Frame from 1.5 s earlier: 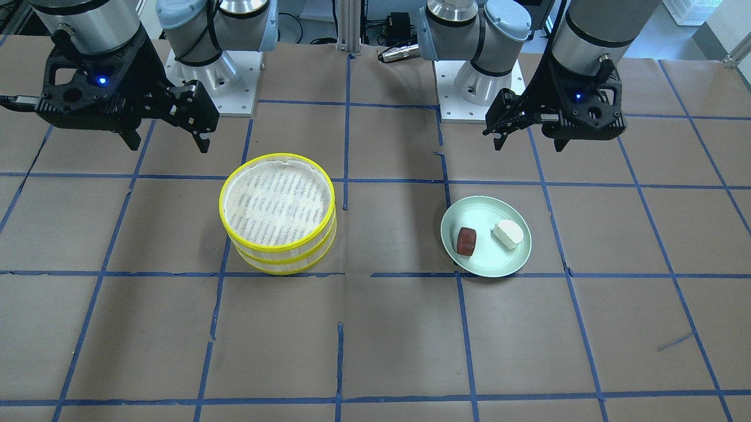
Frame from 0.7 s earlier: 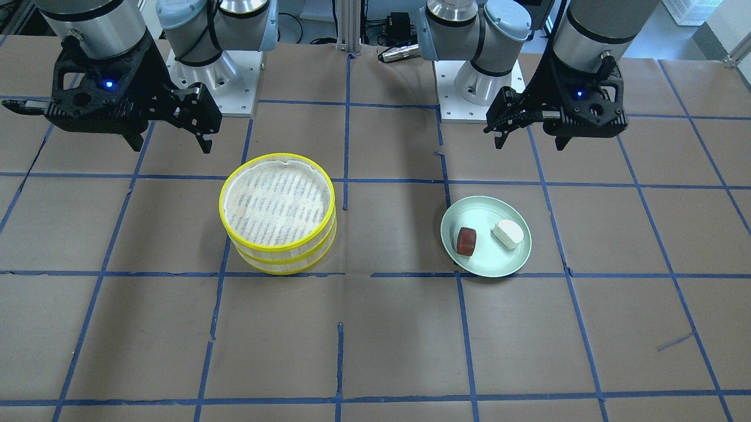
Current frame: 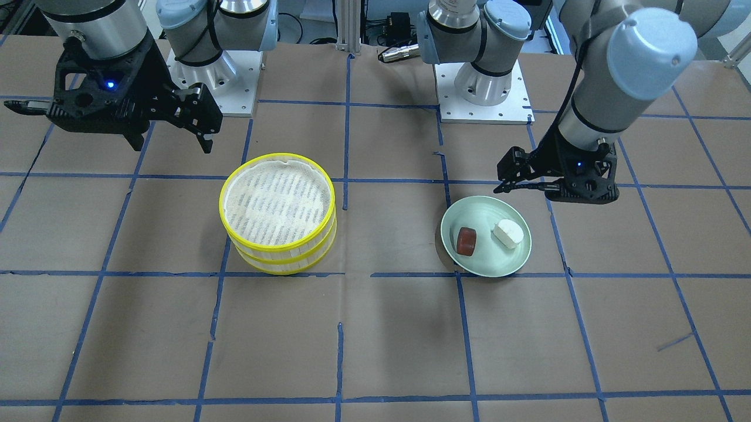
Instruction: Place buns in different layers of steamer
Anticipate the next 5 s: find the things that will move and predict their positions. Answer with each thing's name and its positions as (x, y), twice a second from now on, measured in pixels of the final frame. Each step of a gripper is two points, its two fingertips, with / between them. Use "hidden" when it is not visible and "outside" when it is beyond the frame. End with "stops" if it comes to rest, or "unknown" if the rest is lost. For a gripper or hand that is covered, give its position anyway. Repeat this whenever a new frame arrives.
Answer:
yellow-rimmed steamer layer: (278, 207) (278, 207) (278, 207) (278, 207) (278, 208) (276, 208) (275, 208) (245, 211) (191, 213) (140, 212) (143, 213)
white bun: (508, 233) (508, 233) (508, 233) (508, 233) (507, 232) (503, 230) (500, 228) (471, 223) (411, 224) (341, 229) (308, 232)
robot's left gripper: (557, 190)/(507, 187) (543, 218)/(500, 217) (540, 231)/(500, 231) (538, 231)/(499, 233) (524, 228)/(491, 230) (516, 237)/(506, 238) (519, 227)/(513, 227) (472, 216)/(468, 216) (425, 217)/(421, 217) (335, 223)/(331, 224) (302, 227)/(290, 229)
robot's right gripper: (207, 149)/(144, 147) (210, 149)/(148, 148) (226, 169)/(170, 171) (236, 197)/(188, 198) (242, 205)/(200, 206) (234, 207)/(209, 208) (222, 208)/(218, 208) (203, 207)/(199, 207) (128, 205)/(123, 205) (80, 201)/(76, 200) (77, 200)/(73, 200)

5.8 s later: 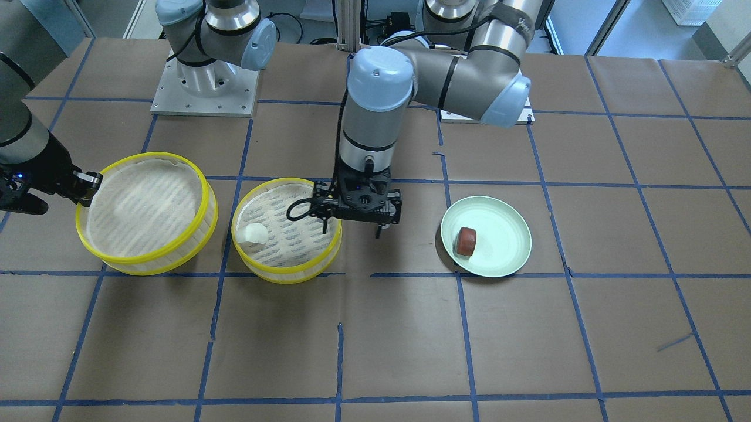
yellow-rimmed steamer layer: (147, 213) (199, 214) (250, 215) (278, 216) (281, 216) stops
brown bun: (466, 241) (466, 241) (466, 241) (467, 242) (468, 243) (470, 243) (473, 244) (476, 243) (461, 226) (449, 215) (421, 210)
robot's left gripper: (374, 237)/(327, 233) (495, 254)/(447, 250) (512, 245)/(470, 244) (502, 236)/(462, 236) (493, 233)/(456, 234) (487, 237)/(456, 238) (474, 241)/(470, 241) (481, 230)/(478, 231) (460, 211)/(456, 211) (453, 210)/(449, 210) (446, 209)/(442, 209)
robot's right gripper: (90, 203)/(85, 202) (161, 211)/(156, 211) (216, 214)/(211, 214) (221, 214)/(217, 214) (223, 215)/(219, 215) (227, 218)/(223, 218) (231, 218)/(227, 218) (230, 216)/(226, 216) (231, 215)/(227, 215) (240, 215)/(214, 215) (227, 200)/(172, 200)

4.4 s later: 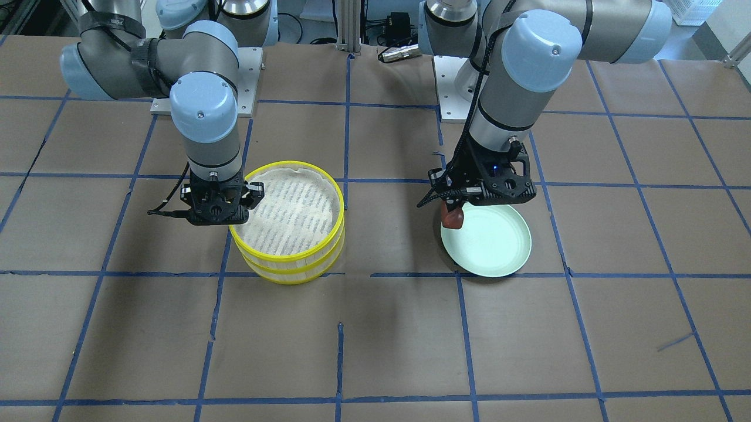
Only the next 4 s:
brown bun: (453, 216) (425, 211) (397, 206) (361, 206) (317, 210) (274, 214) (306, 221) (318, 224) (318, 224)
robot's left gripper: (453, 209)/(450, 210) (449, 210)/(446, 210) (392, 199)/(389, 200) (316, 200)/(313, 200) (300, 205)/(288, 208) (316, 199)/(271, 206) (318, 198)/(272, 205) (392, 224)/(343, 223) (501, 190)/(450, 187)
robot's right gripper: (238, 214)/(218, 215) (232, 206)/(179, 206) (209, 163)/(148, 164) (211, 149)/(147, 150) (208, 149)/(144, 150) stops

